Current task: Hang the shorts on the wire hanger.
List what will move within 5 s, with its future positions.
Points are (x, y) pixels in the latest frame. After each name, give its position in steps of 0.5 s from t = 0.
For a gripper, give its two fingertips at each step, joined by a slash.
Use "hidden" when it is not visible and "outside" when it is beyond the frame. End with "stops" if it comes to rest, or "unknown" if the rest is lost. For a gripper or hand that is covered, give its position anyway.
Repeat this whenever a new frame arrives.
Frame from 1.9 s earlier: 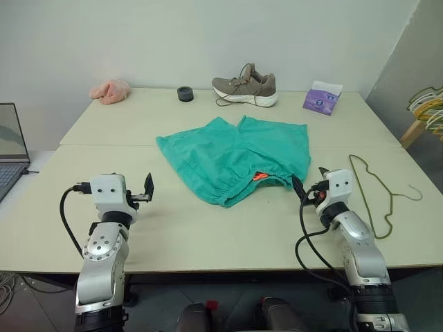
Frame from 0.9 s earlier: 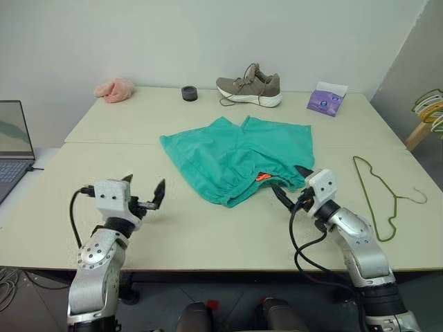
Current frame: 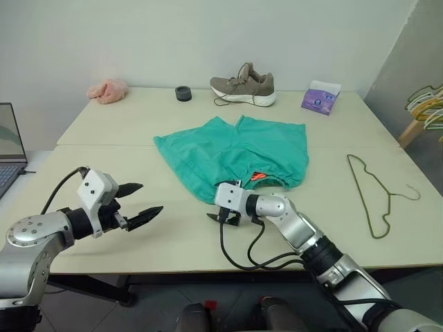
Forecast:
teal shorts: (235, 156) (235, 155) (235, 158) (234, 163) (234, 168) (237, 150) (242, 120) (241, 123) (238, 134) (236, 135) (235, 142)
green wire hanger: (378, 195) (378, 195) (375, 193) (369, 189) (363, 185) (359, 182) (355, 179) (353, 177) (350, 175) (343, 172) (341, 172)
left gripper: (143, 185)/(164, 207) (146, 180)/(166, 202) (153, 177)/(168, 196) (160, 178)/(169, 190) (167, 178)/(169, 184) (159, 158)/(161, 162) (146, 121)/(147, 125) (175, 137)/(183, 150) (202, 153)/(219, 174) (211, 157)/(230, 175) (207, 169)/(214, 176)
right gripper: (206, 214)/(214, 185) (213, 202)/(218, 189) (219, 199)/(222, 193) (226, 200)/(229, 193) (234, 200)/(236, 192) (241, 153)/(242, 144) (244, 74)/(243, 64) (237, 72)/(236, 64) (231, 93)/(231, 86) (232, 93)/(231, 86) (240, 111)/(239, 103)

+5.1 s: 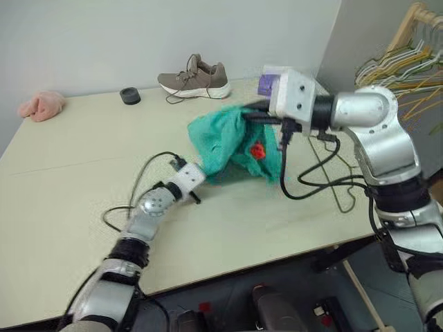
teal shorts: (235, 143) (233, 158) (226, 164) (214, 167) (215, 186) (223, 203) (221, 225) (226, 223) (210, 227) stops
green wire hanger: (341, 172) (343, 172) (345, 172) (348, 173) (358, 181) (363, 184) (365, 185) (371, 187) (352, 177) (343, 175) (333, 173)
left gripper: (206, 172)/(209, 176) (166, 155)/(166, 160) (166, 185)/(167, 193) (161, 209)/(163, 215) (161, 247)/(165, 253) (167, 264)/(174, 278) (165, 266)/(175, 296) (208, 193)/(217, 225) (237, 164)/(243, 199) (236, 160)/(242, 195) (211, 145)/(223, 173)
right gripper: (242, 116)/(242, 108) (264, 192)/(266, 185) (267, 188)/(269, 181) (258, 188)/(257, 182) (259, 211)/(258, 206) (276, 248)/(276, 241) (294, 259)/(276, 237) (309, 171)/(332, 153) (362, 188)/(383, 181) (347, 183)/(360, 179) (336, 180)/(339, 174)

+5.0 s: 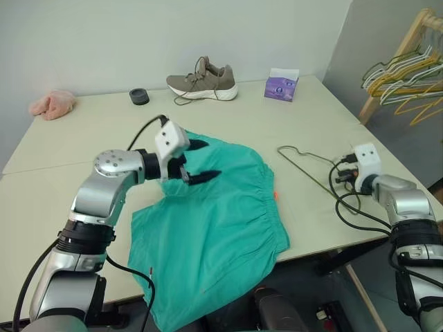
green wire hanger: (332, 173) (276, 156) (240, 158) (236, 156) (239, 157) (239, 159) (243, 167) (247, 167) (290, 183) (330, 200) (319, 203)
left gripper: (209, 144)/(222, 172) (192, 142)/(206, 162) (209, 173)/(217, 196) (212, 189)/(215, 198) (213, 191)/(215, 194) (204, 179)/(205, 183) (205, 179)/(206, 183) (206, 176)/(208, 187) (205, 183)/(209, 197) (206, 191)/(211, 209) (207, 198)/(212, 217)
right gripper: (336, 180)/(338, 174) (292, 144)/(293, 141) (255, 142)/(256, 140) (251, 142)/(252, 138) (252, 158)/(253, 139) (278, 175)/(286, 143) (267, 186)/(271, 167) (269, 184)/(271, 179) (309, 212)/(310, 208) (346, 242)/(348, 237) (336, 246)/(338, 242)

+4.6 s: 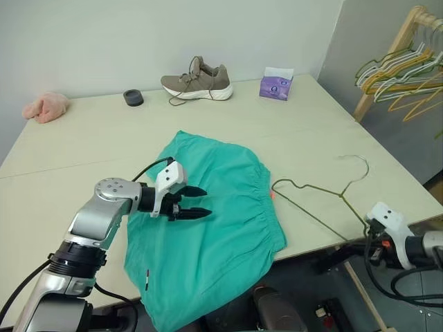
teal shorts: (203, 230) (200, 229) (198, 229) (199, 229) (202, 228) (202, 221) (198, 215) (195, 218) (195, 222) stops
green wire hanger: (331, 205) (318, 203) (305, 201) (302, 195) (293, 188) (276, 172) (258, 155) (243, 159) (238, 165) (234, 166) (231, 165)
left gripper: (208, 194)/(213, 212) (207, 199)/(211, 218) (206, 205)/(210, 223) (205, 207)/(210, 226) (206, 208)/(211, 228) (200, 190)/(209, 207) (181, 143)/(194, 166) (174, 124)/(183, 157) (188, 149)/(190, 175) (191, 168)/(194, 180) (192, 180)/(195, 183)
right gripper: (347, 248)/(350, 243) (335, 246)/(337, 241) (322, 244)/(324, 240) (312, 238)/(314, 234) (295, 230)/(297, 227) (275, 210)/(276, 206) (264, 191)/(266, 187) (260, 187)/(262, 183) (258, 187)/(260, 182) (257, 187)/(258, 181) (264, 196)/(267, 179)

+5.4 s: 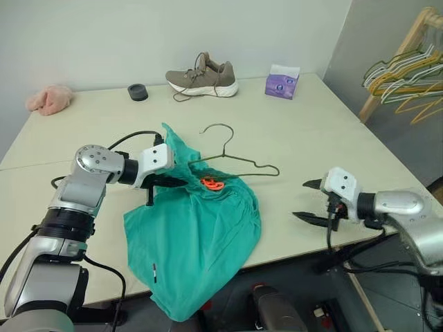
teal shorts: (191, 223) (195, 221) (205, 216) (220, 218) (220, 220) (221, 221) (222, 221) (223, 222) (224, 221) (229, 222) (233, 223)
green wire hanger: (224, 163) (228, 156) (230, 152) (226, 163) (225, 165) (222, 168) (221, 172) (220, 175) (221, 177) (228, 182) (236, 187)
left gripper: (186, 181)/(188, 184) (192, 177)/(194, 180) (192, 176)/(195, 178) (188, 185)/(190, 188) (187, 187)/(189, 190) (184, 189)/(187, 192) (183, 191)/(185, 194) (181, 193)/(184, 196) (181, 194)/(184, 197) (188, 199)/(190, 202) (194, 204)/(197, 207)
right gripper: (292, 213)/(302, 185) (244, 221)/(263, 206) (266, 196)/(269, 193) (280, 184)/(283, 181) (279, 187)/(282, 185) (280, 188)/(282, 185) (282, 190)/(285, 186) (285, 192)/(288, 188) (283, 191)/(285, 186) (276, 196)/(279, 192) (270, 202)/(272, 197)

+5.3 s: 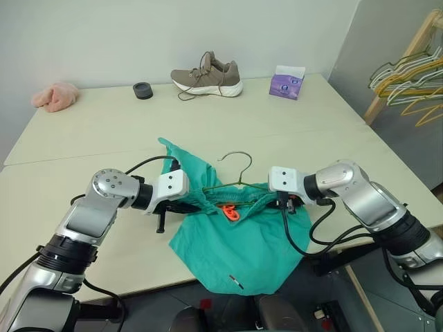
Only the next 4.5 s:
teal shorts: (235, 223) (237, 221) (251, 219) (310, 228) (382, 206) (428, 200) (426, 216) (423, 214) (429, 214) (432, 219)
green wire hanger: (240, 190) (245, 187) (270, 181) (366, 195) hidden hidden hidden hidden hidden hidden
left gripper: (198, 207)/(201, 210) (192, 187)/(200, 204) (158, 150)/(173, 170) (234, 165)/(238, 194) (282, 149)/(289, 183) (307, 129)/(317, 167) (322, 122)/(332, 162) (335, 119)/(345, 160) (338, 118)/(347, 159) (320, 120)/(331, 157)
right gripper: (267, 205)/(268, 200) (270, 200)/(271, 196) (291, 206)/(293, 202) (362, 235)/(364, 231) outside outside outside outside outside outside

